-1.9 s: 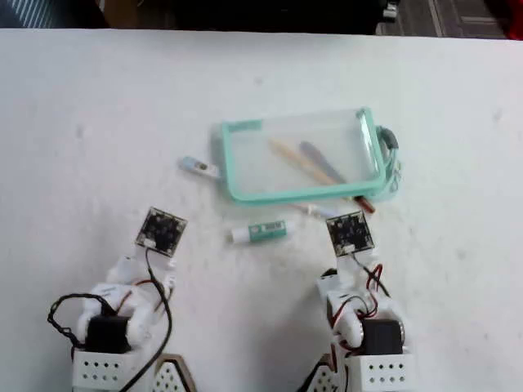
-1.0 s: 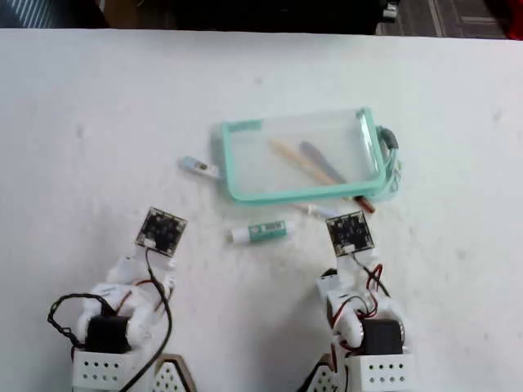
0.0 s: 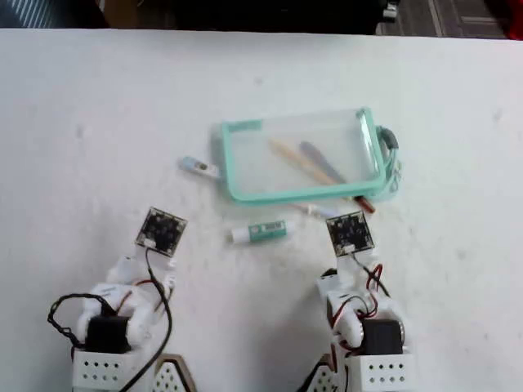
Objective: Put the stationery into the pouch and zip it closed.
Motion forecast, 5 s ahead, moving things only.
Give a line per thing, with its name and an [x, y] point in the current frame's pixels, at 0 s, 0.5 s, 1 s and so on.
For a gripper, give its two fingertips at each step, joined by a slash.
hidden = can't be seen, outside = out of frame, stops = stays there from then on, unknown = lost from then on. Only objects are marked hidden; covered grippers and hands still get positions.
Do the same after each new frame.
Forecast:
left gripper: [154, 254]/[160, 256] [154, 254]/[160, 256] [154, 254]/[160, 256] [155, 246]/[161, 248] [155, 236]/[161, 238] [156, 225]/[162, 228] [188, 187]/[195, 191] [213, 185]/[219, 189] [207, 180]/[212, 183] [195, 171]/[200, 172] [191, 168]/[195, 169]
right gripper: [344, 260]/[350, 259] [344, 260]/[350, 259] [344, 260]/[350, 259] [345, 255]/[351, 254] [346, 249]/[352, 248] [347, 243]/[353, 242] [347, 243]/[353, 242] [348, 248]/[354, 247] [368, 217]/[373, 217] [369, 207]/[374, 207] [359, 208]/[365, 207]

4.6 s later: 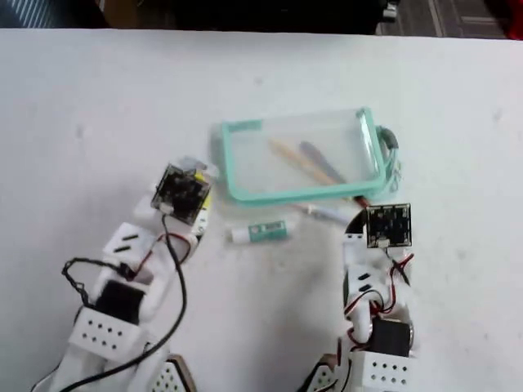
left gripper: [193, 169]/[198, 171] [190, 167]/[195, 169] [191, 169]/[195, 171] [180, 167]/[184, 169] [168, 166]/[172, 168] [170, 169]/[174, 171] [175, 172]/[180, 174] [175, 181]/[180, 183] [166, 180]/[172, 181] stops
right gripper: [369, 206]/[374, 206] [357, 208]/[363, 207] [365, 209]/[370, 209] [364, 206]/[371, 206] [358, 202]/[367, 201] [336, 195]/[351, 194] [350, 173]/[364, 173] [387, 144]/[411, 145] [393, 136]/[420, 139] [384, 135]/[407, 138] [380, 142]/[394, 144]

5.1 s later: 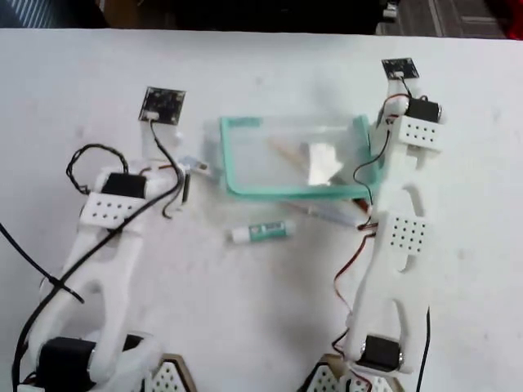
clear pouch with teal trim: [300, 157] [299, 156] [306, 141] [317, 97] [281, 121] [307, 153] [239, 211] [206, 235] [217, 202] [215, 200] [211, 215]
left gripper: [165, 180]/[171, 181] [165, 180]/[171, 181] [165, 180]/[171, 181] [165, 181]/[171, 183] [139, 175]/[157, 176] [106, 161]/[127, 160] [125, 165]/[151, 170] [114, 191]/[152, 202] [90, 214]/[139, 227] [90, 216]/[139, 225] [117, 217]/[164, 240]
right gripper: [380, 144]/[391, 145] [382, 134]/[391, 136] [394, 96]/[404, 98] [356, 26]/[369, 24] [329, 34]/[346, 30] [338, 72]/[359, 68] [276, 127]/[294, 120] [239, 150]/[255, 141] [239, 131]/[253, 121] [223, 164]/[237, 153] [219, 195]/[231, 184]

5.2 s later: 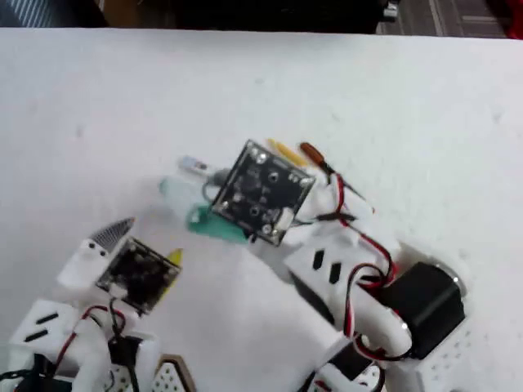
clear pouch with teal trim: [212, 212] [211, 212] [219, 216] [228, 221] [222, 219] [231, 196] [229, 193] [222, 196] [220, 198] [217, 199] [208, 205]
left gripper: [134, 218]/[181, 249] [146, 199]/[193, 241] [199, 214]/[236, 268] [207, 211]/[244, 265] [196, 194]/[236, 241] [203, 194]/[244, 230] [199, 198]/[238, 223] [192, 201]/[226, 216] [192, 198]/[230, 214] [192, 198]/[230, 209] [186, 196]/[214, 200]
right gripper: [225, 193]/[236, 181] [226, 191]/[238, 180] [233, 195]/[244, 184] [233, 195]/[244, 184] [233, 195]/[244, 184] [237, 184]/[250, 173] [239, 174]/[252, 164] [240, 166]/[253, 156] [240, 163]/[253, 153] [241, 160]/[254, 150] [236, 158]/[249, 149]

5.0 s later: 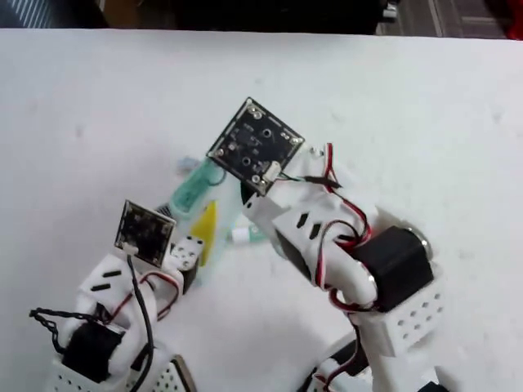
clear pouch with teal trim: [208, 205] [205, 206] [202, 207] [199, 208] [199, 208] [199, 207] [200, 207] [187, 199] [154, 182] [122, 165] [53, 169]
left gripper: [186, 196]/[214, 200] [181, 203]/[209, 207] [177, 211]/[203, 214] [172, 218]/[198, 221] [172, 218]/[198, 221] [172, 218]/[198, 221] [173, 215]/[199, 219] [161, 211]/[186, 212] [126, 205]/[154, 200] [92, 198]/[122, 189] [27, 204]/[54, 190]
right gripper: [236, 158]/[249, 149] [247, 143]/[260, 134] [258, 127]/[270, 120] [269, 112]/[280, 105] [291, 98]/[302, 92] [296, 94]/[307, 88] [291, 104]/[331, 81] [282, 120]/[342, 83] [269, 140]/[325, 102] [256, 161]/[309, 122] [212, 154]/[243, 134]

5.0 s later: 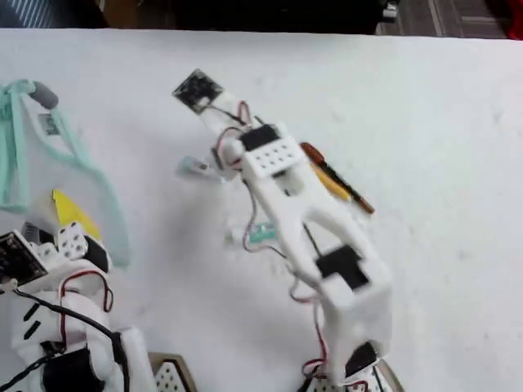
clear pouch with teal trim: [53, 169] [67, 170] [68, 170] [118, 169] [167, 168] [193, 170] [202, 175] [212, 180] [234, 186] stops
light blue eraser: [202, 168] hidden hidden hidden [320, 87] [320, 108] [322, 143] [323, 179] [322, 179] [324, 170] [328, 162]
green and white glue stick: [262, 232] [262, 232] [262, 232] [262, 232] [262, 232] [262, 232] [262, 232] [262, 232] [271, 233] stops
left gripper: [27, 204]/[54, 190] [41, 201]/[69, 187] [41, 201]/[69, 187] [88, 195]/[116, 185] [136, 189]/[164, 183] [160, 189]/[188, 185] [170, 192]/[197, 189] [180, 194]/[206, 193] [203, 203]/[232, 206] [206, 207]/[242, 215] [206, 209]/[246, 221]
right gripper: [212, 154]/[243, 134] [188, 177]/[216, 156] [198, 175]/[208, 163] [241, 139]/[258, 128] [285, 103]/[307, 94] [304, 109]/[327, 101] [306, 143]/[328, 136] [308, 178]/[328, 171] [307, 179]/[328, 171] [307, 164]/[330, 155] [308, 149]/[333, 139]

